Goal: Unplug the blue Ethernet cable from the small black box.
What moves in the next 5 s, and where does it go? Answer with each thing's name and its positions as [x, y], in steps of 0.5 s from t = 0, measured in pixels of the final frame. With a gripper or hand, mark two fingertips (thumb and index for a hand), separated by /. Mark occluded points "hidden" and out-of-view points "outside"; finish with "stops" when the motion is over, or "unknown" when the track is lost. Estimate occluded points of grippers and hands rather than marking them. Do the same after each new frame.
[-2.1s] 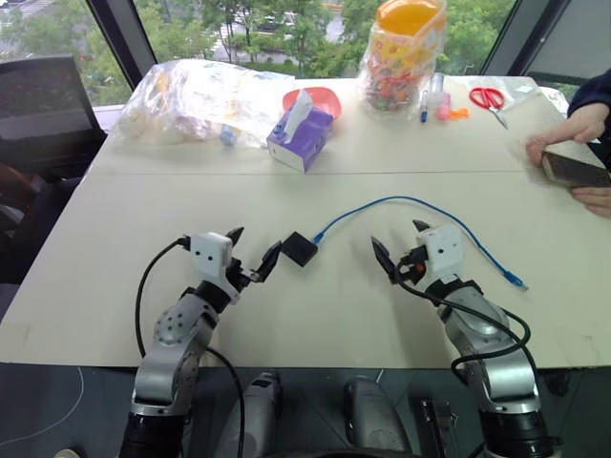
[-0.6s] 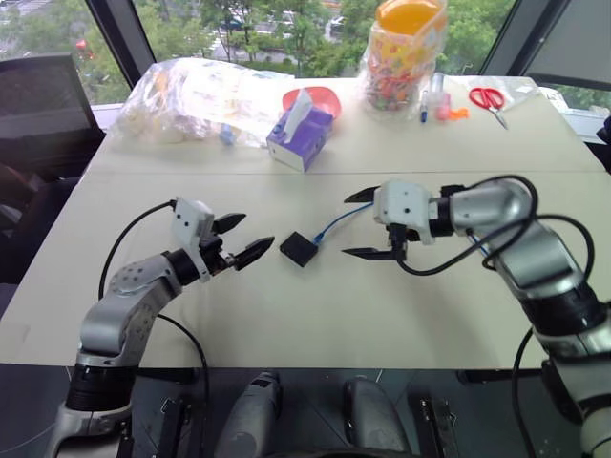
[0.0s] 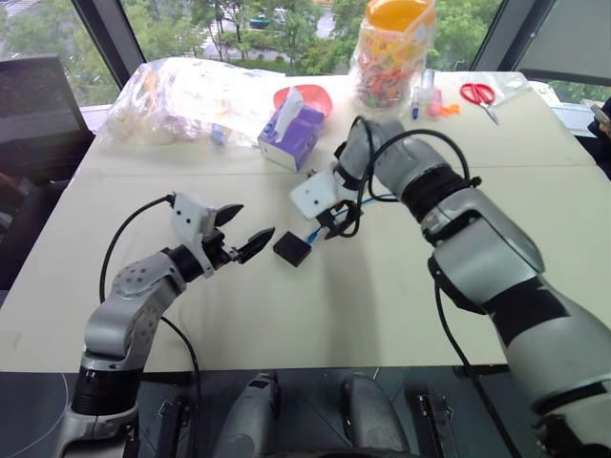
small black box: [292, 249] [285, 249] [287, 232] [293, 187] [281, 181] [279, 198] [276, 210] [268, 215] [263, 212] stops
blue Ethernet cable: [418, 202] [410, 201] [405, 202] [407, 202] [408, 208] [406, 211] [404, 211] [400, 212] [397, 215] stops
smartphone: [602, 117] [594, 118] [588, 120] [595, 124] stops
left gripper: [244, 205]/[276, 227] [239, 202]/[272, 223] [240, 205]/[273, 222] [254, 196]/[286, 211] [266, 193]/[296, 209] [270, 187]/[296, 204] [278, 198]/[286, 209] [273, 206]/[279, 216] stops
right gripper: [325, 239]/[297, 214] [322, 254]/[293, 227] [307, 226]/[301, 222] [311, 185]/[312, 191] [302, 177]/[302, 186] [300, 196]/[301, 203] [297, 202]/[298, 210] [299, 191]/[299, 198] [296, 209]/[300, 178] [292, 216]/[293, 200] [288, 223]/[288, 209]
human hand on the left: [600, 111]/[602, 127] [596, 118]/[587, 124] [587, 116]/[576, 124] [594, 119]/[579, 129] stops

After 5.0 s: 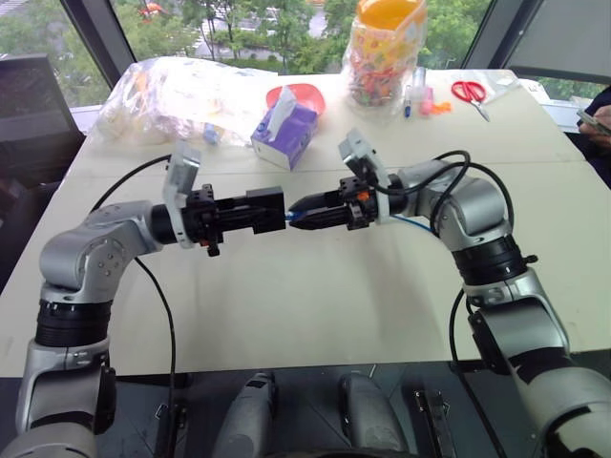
small black box: [266, 210] [267, 211] [269, 211] [272, 216] [276, 210] [275, 218] [273, 217] [274, 216] [274, 216] [265, 227] [272, 221]
blue Ethernet cable: [398, 218] [398, 219] [399, 219] [400, 219] [402, 221] [403, 225] [404, 225] [404, 226] [404, 227] [409, 227] [421, 219]
left gripper: [272, 201]/[276, 213] [273, 202]/[277, 214] [275, 202]/[279, 214] [278, 207]/[282, 219] [281, 202]/[286, 214] [280, 210]/[284, 222] [279, 208]/[284, 220] [279, 208]/[285, 220] [280, 207]/[285, 220] [271, 218]/[274, 231] [279, 213]/[283, 224]
right gripper: [288, 223]/[288, 209] [291, 220]/[290, 213] [291, 219]/[291, 212] [295, 224]/[294, 217] [294, 247]/[290, 224] [297, 233]/[296, 215] [299, 228]/[298, 218] [298, 229]/[297, 220] [296, 230]/[296, 223] [320, 223]/[320, 218] [364, 191]/[365, 186]
human hand on the left: [595, 115]/[580, 128] [593, 115]/[579, 128] [591, 115]/[578, 128] [590, 121]/[580, 133] [591, 120]/[595, 142] stops

